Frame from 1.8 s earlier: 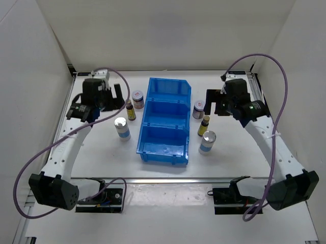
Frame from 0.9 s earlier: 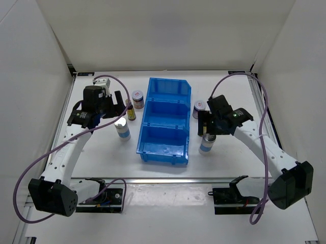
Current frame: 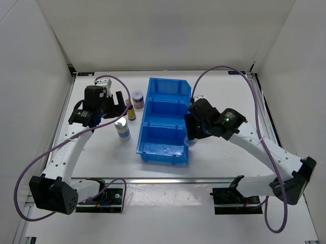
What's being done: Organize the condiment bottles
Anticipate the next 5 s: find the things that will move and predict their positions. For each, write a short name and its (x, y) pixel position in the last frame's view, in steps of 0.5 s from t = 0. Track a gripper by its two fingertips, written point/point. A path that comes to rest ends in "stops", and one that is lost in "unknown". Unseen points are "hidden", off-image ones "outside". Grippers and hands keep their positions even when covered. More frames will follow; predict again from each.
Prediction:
blue three-compartment bin: (165, 121) (165, 121) (165, 121) (165, 121) (165, 121) (165, 121) (165, 121) (168, 117) (171, 112) stops
silver-capped shaker with blue label: (192, 136) (180, 141) (175, 143) (174, 142) (174, 142) (174, 142) (174, 142) (174, 137) (174, 131) stops
silver-capped shaker with blue label: (122, 129) (122, 129) (122, 129) (122, 129) (123, 129) (128, 118) (141, 118) hidden hidden (156, 129) (156, 129)
robot's left gripper: (110, 111)/(127, 109) (110, 111)/(127, 109) (112, 115)/(129, 112) (112, 126)/(128, 123) (116, 128)/(127, 127) (119, 114)/(132, 114) (138, 119)/(151, 120) (145, 121)/(157, 124) (145, 130)/(157, 132) (148, 130)/(160, 133) (148, 124)/(165, 127)
robot's right gripper: (188, 136)/(201, 133) (172, 141)/(183, 136) (166, 142)/(181, 135) (170, 135)/(188, 128) (180, 137)/(198, 130) (185, 136)/(204, 128) (190, 132)/(210, 126) (198, 132)/(217, 128) (198, 132)/(217, 129) stops

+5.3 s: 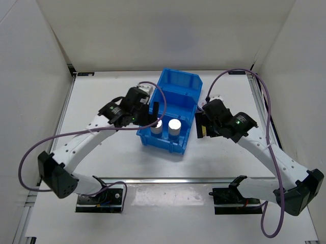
blue three-compartment bin: (171, 111) (171, 111) (171, 111) (170, 112) (167, 115) (167, 118) stops
silver-capped shaker with blue label: (174, 130) (174, 130) (174, 130) (174, 131) (174, 135) (176, 137) stops
silver-capped shaker with blue label: (156, 129) (156, 129) (156, 129) (156, 130) (156, 135) (157, 139) stops
small yellow-labelled bottle: (203, 126) (203, 126) (203, 126) (203, 126) (203, 126) (203, 126) (203, 126) (202, 126) (200, 120) (186, 104) (178, 111)
robot's left gripper: (140, 119)/(157, 122) (130, 126)/(146, 128) (128, 130)/(141, 130) (135, 133)/(143, 133) (137, 141)/(145, 141) (137, 147)/(150, 148) (133, 143)/(150, 144) (118, 112)/(137, 114) (112, 120)/(130, 122) (112, 121)/(130, 120) (116, 118)/(133, 115)
robot's right gripper: (200, 132)/(220, 129) (199, 132)/(218, 129) (198, 133)/(217, 130) (198, 133)/(217, 130) (200, 132)/(219, 130) (200, 127)/(217, 125) (195, 122)/(209, 120) (201, 121)/(207, 120) (202, 117)/(208, 116) (184, 98)/(190, 97) (176, 105)/(181, 103)

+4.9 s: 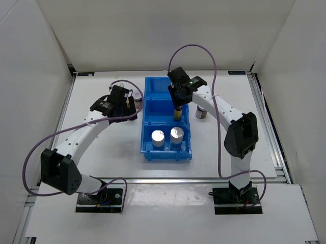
small yellow-labelled bottle: (130, 110) (130, 110) (130, 110) (135, 108) (148, 99) (155, 109) (156, 111) stops
white-lidded spice jar: (202, 109) (202, 109) (202, 109) (202, 109) (202, 109) (202, 109) (202, 109) (202, 109) (202, 105) (198, 92) (181, 89)
robot's left gripper: (115, 120)/(133, 117) (119, 111)/(135, 108) (122, 104)/(135, 102) (126, 105)/(131, 104) (136, 85)/(142, 84) (152, 101)/(158, 102) (151, 102)/(161, 103) (145, 96)/(161, 98) (123, 97)/(140, 96) (121, 102)/(137, 100) (117, 103)/(133, 100)
robot's right gripper: (177, 105)/(182, 103) (171, 106)/(186, 101) (174, 95)/(192, 90) (178, 99)/(196, 94) (181, 105)/(199, 100) (189, 103)/(208, 101) (199, 103)/(216, 104) (194, 104)/(210, 104) (198, 110)/(209, 110) (193, 86)/(205, 85) (175, 95)/(185, 93)

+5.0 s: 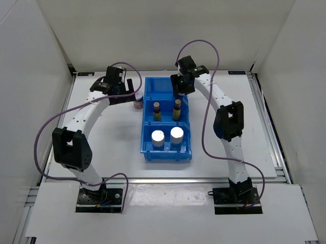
white-lidded spice jar: (181, 89) (178, 93) stops
white-lidded spice jar: (138, 100) (138, 100) (138, 100) (138, 100) (136, 99) (133, 91) (152, 78) (156, 91) (159, 93) stops
robot's left gripper: (117, 103)/(133, 100) (120, 106)/(135, 103) (125, 97)/(139, 94) (129, 99)/(143, 96) (131, 97)/(142, 95) (126, 87)/(138, 86) (145, 74)/(157, 74) (151, 90)/(162, 90) (151, 89)/(165, 89) (138, 82)/(154, 81) (116, 116)/(133, 116)
robot's right gripper: (175, 95)/(185, 93) (174, 96)/(188, 93) (178, 86)/(194, 83) (184, 107)/(200, 104) (187, 114)/(203, 110) (192, 125)/(208, 121) (193, 131)/(209, 128) (193, 134)/(209, 132) (191, 141)/(206, 141) (190, 140)/(206, 141) (197, 130)/(214, 131)

